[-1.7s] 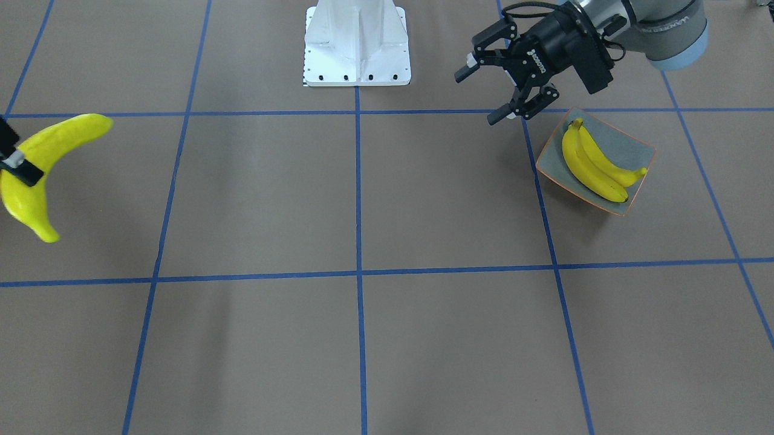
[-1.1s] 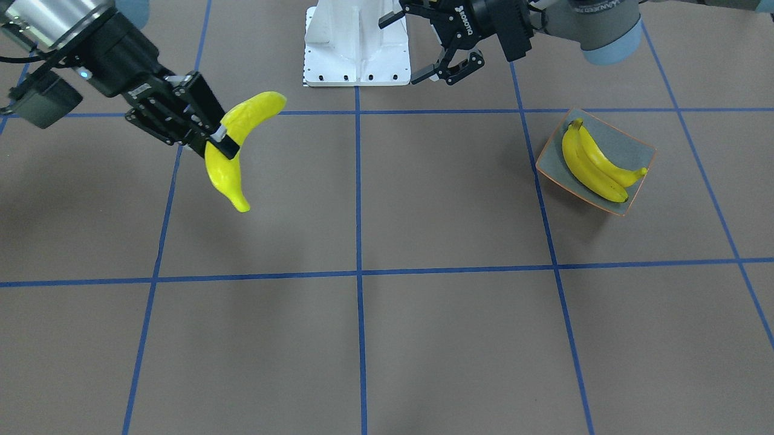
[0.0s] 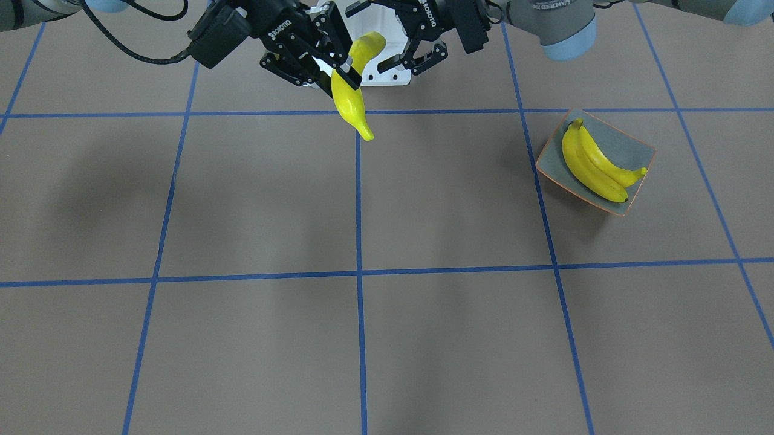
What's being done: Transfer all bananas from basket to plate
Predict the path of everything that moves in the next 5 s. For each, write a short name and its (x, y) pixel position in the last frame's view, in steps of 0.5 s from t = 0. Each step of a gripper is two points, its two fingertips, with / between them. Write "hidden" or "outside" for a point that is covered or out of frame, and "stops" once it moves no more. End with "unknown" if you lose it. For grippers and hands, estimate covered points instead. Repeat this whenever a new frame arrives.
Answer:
bright yellow banana: (352, 87) (360, 89) (368, 90) (376, 92) (458, 121) (542, 151) (560, 165) (577, 176) stops
robot's left gripper: (379, 68)/(351, 17) (374, 70)/(347, 24) (362, 61)/(349, 39) (369, 65)/(356, 45) (438, 102)/(426, 88) (527, 132)/(514, 124) (564, 150)/(549, 146) (575, 155)/(557, 151) (590, 148)/(552, 136) (589, 131)/(551, 113) (586, 132)/(548, 113)
robot's right gripper: (355, 89)/(337, 99) (360, 87)/(342, 97) (363, 85)/(342, 97) (363, 74)/(319, 103) (291, 129)/(244, 148) (187, 183)/(132, 192) (81, 206)/(17, 217) outside outside outside outside

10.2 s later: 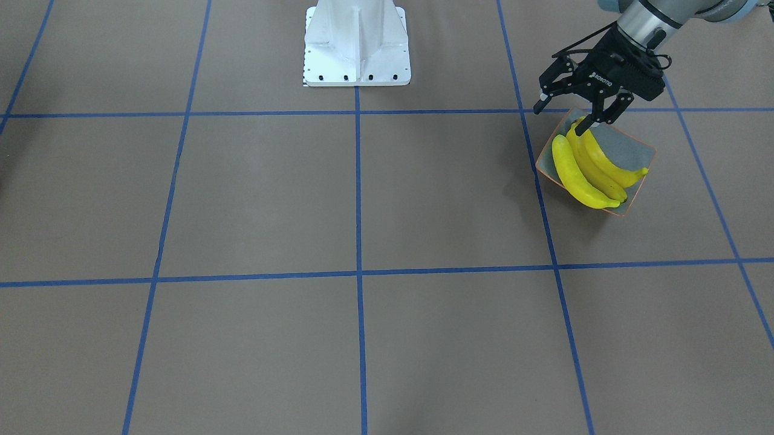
yellow banana with dark tip: hidden hidden (18, 307) (104, 282) (227, 235) (288, 191) (333, 161) (354, 145) (365, 130) (368, 125) (370, 121)
robot's left gripper: (575, 133)/(537, 113) (567, 135)/(529, 113) (532, 138)/(494, 111) (466, 130)/(426, 94) (447, 137)/(404, 99) (442, 149)/(397, 112) (436, 170)/(389, 137) (431, 176)/(387, 146) (424, 173)/(381, 143) (409, 161)/(367, 128) (405, 159)/(366, 127)
robot's right gripper: outside outside outside (97, 227)/(87, 233) (208, 188)/(201, 194) (273, 137)/(266, 143) (312, 117)/(305, 122) (330, 99)/(324, 105) (333, 94)/(327, 100) (334, 93)/(328, 99) (336, 86)/(330, 92)

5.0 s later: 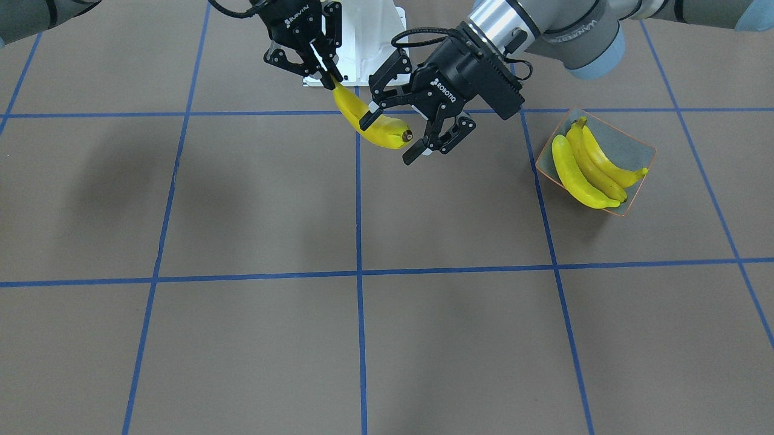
yellow banana with dark tip: (370, 121) (369, 117) (368, 113) (386, 110) (421, 107) (456, 105) (506, 114) (563, 128) (619, 142) (619, 147) (609, 151)
robot's left gripper: (405, 159)/(366, 127) (396, 157)/(369, 135) (390, 153)/(371, 138) (392, 154)/(373, 140) (408, 152)/(390, 138) (476, 144)/(461, 132) (560, 141)/(545, 131) (624, 156)/(607, 146) (641, 174)/(623, 164) (617, 176)/(601, 165) (606, 179)/(587, 165)
robot's right gripper: (336, 87)/(330, 92) (340, 83)/(334, 89) (344, 80)/(335, 89) (345, 54)/(305, 92) (281, 102)/(226, 134) (147, 175)/(77, 204) (3, 204)/outside outside outside outside outside

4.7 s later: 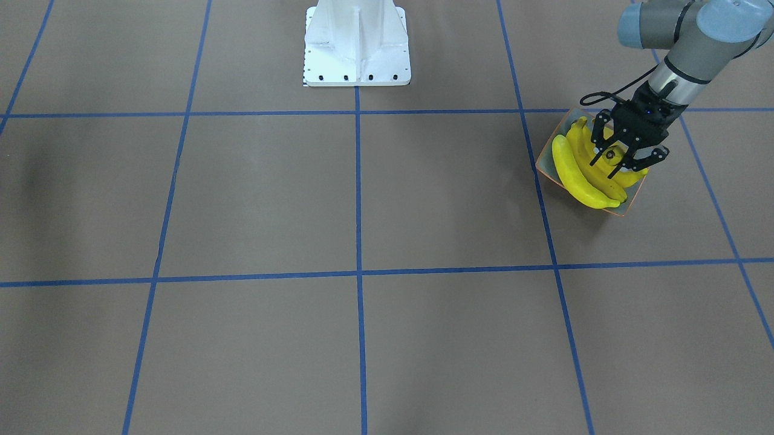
robot's left gripper: (609, 176)/(594, 165) (612, 182)/(582, 160) (616, 182)/(580, 155) (651, 176)/(609, 154) (769, 170)/(719, 155) outside outside outside outside stops

